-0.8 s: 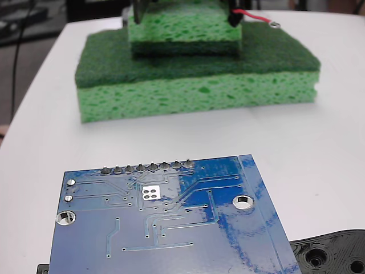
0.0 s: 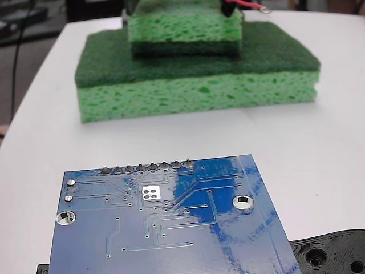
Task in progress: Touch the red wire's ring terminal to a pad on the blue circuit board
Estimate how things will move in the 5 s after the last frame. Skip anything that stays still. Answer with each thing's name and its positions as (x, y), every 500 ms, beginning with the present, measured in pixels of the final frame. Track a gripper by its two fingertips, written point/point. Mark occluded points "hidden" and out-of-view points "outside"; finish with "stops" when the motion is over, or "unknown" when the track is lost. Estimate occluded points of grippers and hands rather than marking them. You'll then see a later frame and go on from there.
red wire with ring terminal: (250, 5) hidden hidden hidden (141, 147) (139, 157) (142, 162) (145, 162) (145, 155) hidden hidden
black gripper: (130, 15)/(227, 16) outside outside outside (21, 105)/(149, 116) (22, 111)/(148, 124) (26, 116)/(150, 129) (28, 117)/(153, 130) (26, 111)/(152, 124) outside outside

